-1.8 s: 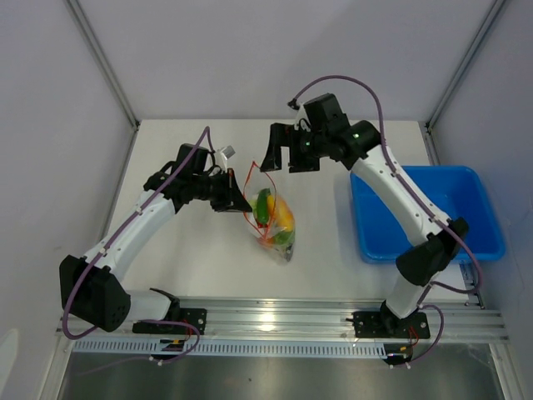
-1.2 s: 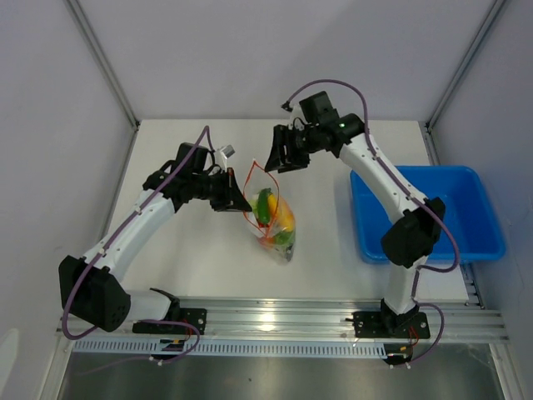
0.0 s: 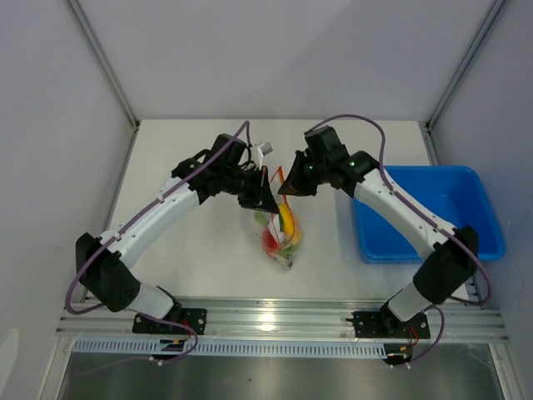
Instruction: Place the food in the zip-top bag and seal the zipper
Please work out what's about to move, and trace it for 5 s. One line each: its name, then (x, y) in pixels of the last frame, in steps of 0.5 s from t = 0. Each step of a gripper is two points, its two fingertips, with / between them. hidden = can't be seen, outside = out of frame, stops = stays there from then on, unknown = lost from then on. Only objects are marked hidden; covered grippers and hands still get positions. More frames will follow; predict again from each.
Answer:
clear zip-top bag of food with orange zipper: (279, 225) (285, 239) (288, 243) (291, 242) (292, 242) (292, 242) (291, 243) (285, 250) stops
robot's left gripper: (278, 211)/(278, 211) (269, 223)/(276, 224) (273, 227)/(289, 232) (270, 225)/(290, 231) (279, 230)/(296, 234) (285, 230)/(285, 230) (283, 232)/(283, 232) (278, 236)/(278, 236) (279, 241)/(279, 241) stops
robot's right gripper: (279, 192)/(279, 192) (281, 211)/(281, 211) (286, 208)/(286, 208) (288, 207)/(288, 207) (291, 208)/(291, 208) (292, 205)/(299, 211) (317, 192)/(340, 201) (311, 228)/(324, 225) (305, 220)/(320, 223) (308, 210)/(316, 215) (307, 215)/(309, 217)

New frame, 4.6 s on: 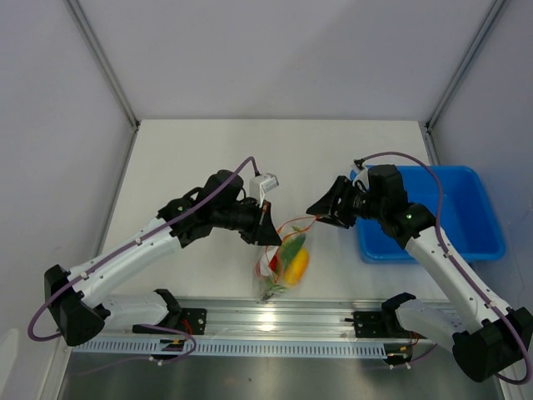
clear zip-top bag of food with orange zipper: (284, 255) (285, 254) (286, 253) (286, 252) (283, 253) (280, 254) (278, 258) (277, 265) (275, 269) stops
robot's left gripper: (281, 242)/(281, 242) (276, 243)/(280, 246) (258, 208)/(277, 226) (291, 202)/(308, 230) (294, 207)/(317, 232) (302, 221)/(302, 221) (296, 230)/(296, 230) (297, 250)/(297, 250) (298, 255)/(298, 255) (297, 254)/(298, 255) (294, 230)/(301, 248)
robot's right gripper: (307, 211)/(316, 217) (307, 215)/(308, 216) (310, 209)/(311, 209) (311, 210)/(311, 211) (313, 211)/(314, 212) (308, 207)/(319, 218) (313, 223)/(332, 226) (313, 241)/(320, 235) (308, 246)/(309, 243) (304, 253)/(304, 253) (302, 249)/(302, 249)

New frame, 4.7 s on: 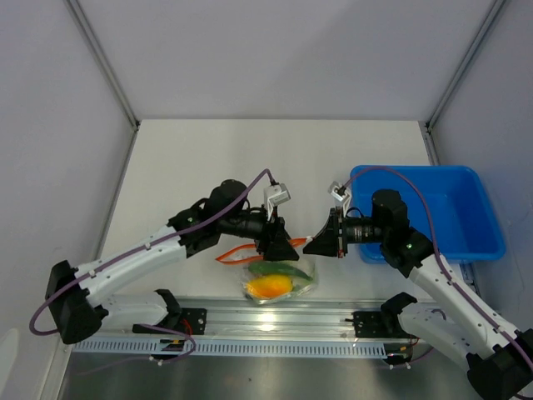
clear zip-top bag of food with orange zipper: (273, 268) (274, 269) (275, 269) (275, 269) (276, 270) (278, 270) (284, 269) (286, 270) (282, 272) (272, 275) (272, 277)
robot's left gripper: (293, 244)/(299, 257) (298, 227)/(304, 243) (309, 234)/(311, 243) (312, 240)/(312, 240) (310, 241)/(310, 241) (311, 240)/(311, 240) (309, 237)/(309, 237) (304, 243)/(304, 243) (300, 246)/(300, 246) (297, 249)/(297, 249) (296, 252)/(296, 252)
robot's right gripper: (303, 250)/(303, 250) (302, 250)/(302, 250) (302, 251)/(302, 251) (302, 250)/(302, 250) (303, 249)/(303, 249) (303, 245)/(303, 245) (308, 240)/(308, 240) (310, 245)/(310, 245) (311, 247)/(311, 247) (307, 248)/(307, 245) (304, 246)/(304, 245)

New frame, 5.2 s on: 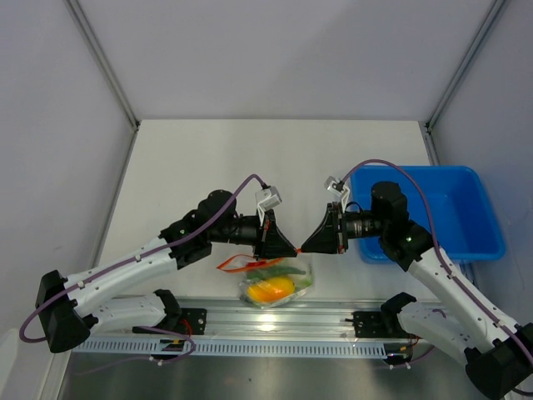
clear zip-top bag of food with orange zipper: (272, 277) (271, 277) (272, 276) (274, 270) (271, 266) (270, 265) (264, 263) (262, 259) (257, 242) (250, 195) (245, 187)
robot's left gripper: (297, 252)/(297, 252) (296, 253)/(296, 253) (292, 251)/(292, 251) (276, 250)/(276, 250) (246, 255)/(246, 255) (225, 261)/(225, 261) (209, 260)/(212, 261) (193, 255)/(217, 261) (173, 248)/(195, 253) (179, 252)/(200, 258) (179, 252)/(200, 258)
robot's right gripper: (301, 249)/(301, 248) (298, 251)/(298, 251) (298, 245)/(298, 245) (310, 233)/(310, 233) (311, 232)/(311, 232) (312, 231)/(312, 231) (310, 230)/(310, 230) (304, 226)/(304, 226) (282, 191)/(282, 191) (255, 143)/(255, 143) (257, 149)/(257, 149)

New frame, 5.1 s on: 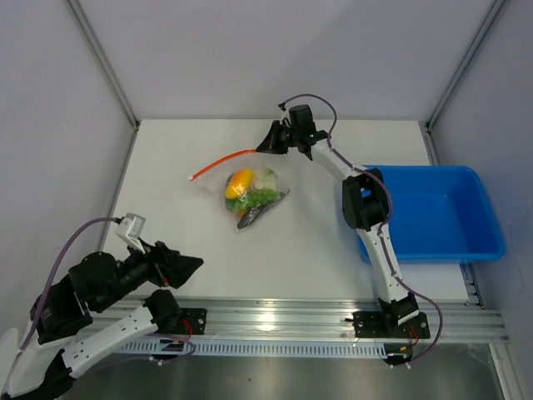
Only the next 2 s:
robot's left gripper: (180, 252)/(202, 258) (187, 251)/(208, 257) (199, 255)/(218, 261) (232, 220)/(254, 224) (220, 199)/(239, 201)
robot's right gripper: (257, 151)/(257, 151) (255, 150)/(266, 153) (267, 149)/(289, 151) (295, 190)/(323, 188) (327, 224)/(352, 222)

